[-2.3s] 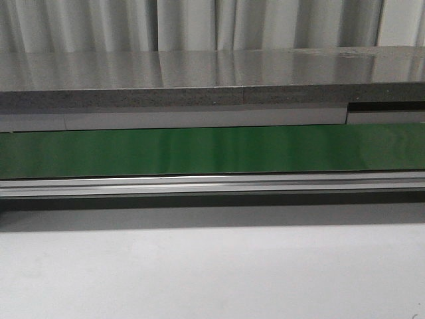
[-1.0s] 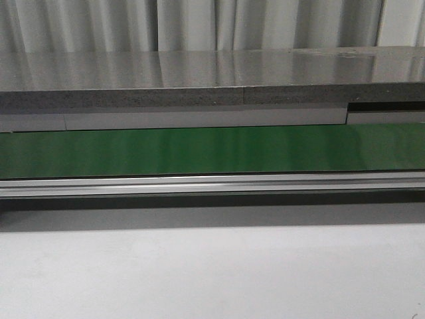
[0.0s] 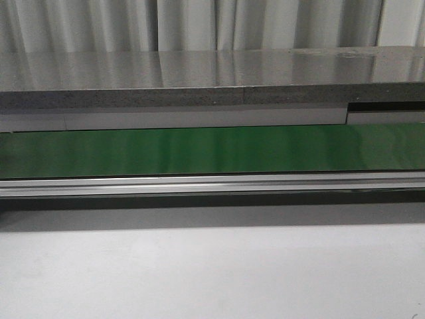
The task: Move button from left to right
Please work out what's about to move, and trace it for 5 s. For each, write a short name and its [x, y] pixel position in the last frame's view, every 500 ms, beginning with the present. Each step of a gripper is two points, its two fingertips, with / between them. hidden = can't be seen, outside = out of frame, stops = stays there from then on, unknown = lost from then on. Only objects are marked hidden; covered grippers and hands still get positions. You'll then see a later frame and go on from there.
black push button with yellow cap: hidden hidden [4, 143] [25, 147] [56, 146] [90, 145] [124, 144] [158, 143] [190, 143] [222, 142] [255, 141]

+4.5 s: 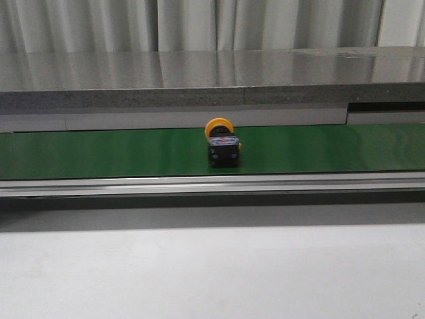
black push button with yellow cap: [222, 142] [255, 141] [290, 141] [325, 140] [359, 140] [378, 140] [381, 133] [388, 122] hidden hidden hidden
robot's right gripper: outside outside outside [394, 69]/outside [356, 112]/[402, 114] [360, 137]/[391, 139] [367, 141]/[396, 141] [406, 97]/outside outside outside outside

